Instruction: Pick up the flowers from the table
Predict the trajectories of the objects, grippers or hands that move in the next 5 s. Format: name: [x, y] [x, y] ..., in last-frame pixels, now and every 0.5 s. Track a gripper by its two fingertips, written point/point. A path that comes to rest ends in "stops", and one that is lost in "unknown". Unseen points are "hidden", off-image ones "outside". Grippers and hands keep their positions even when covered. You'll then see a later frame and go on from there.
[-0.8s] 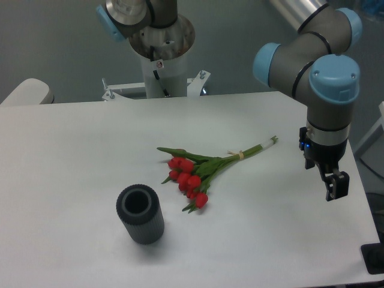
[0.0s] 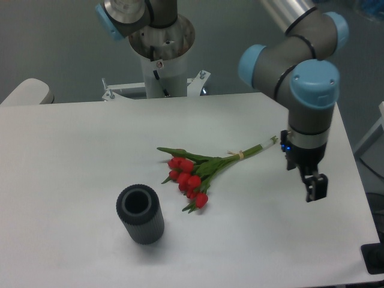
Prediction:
bunch of red tulips: [206, 170] [206, 170] [206, 170] [206, 170] [206, 170] [206, 170] [206, 170] [205, 171] [205, 172] [208, 175] [211, 183]
gripper: [311, 196]/[292, 168] [285, 186]/[267, 159] [259, 167]/[238, 144] [241, 164]/[221, 141] [228, 166]/[208, 145] [220, 171]/[200, 151] [219, 173]/[199, 153] [216, 174]/[202, 160] [214, 172]/[207, 166] [217, 174]/[211, 168] [230, 181]/[223, 174]

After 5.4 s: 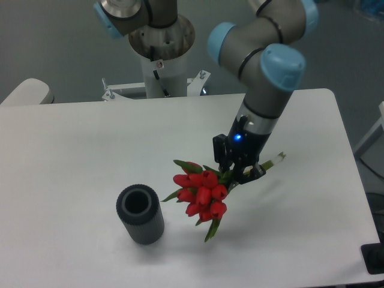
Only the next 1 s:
bunch of red tulips: [213, 189] [195, 192] [193, 190]
gripper: [230, 186]/[221, 178] [213, 192]/[204, 183] [209, 193]/[199, 184]

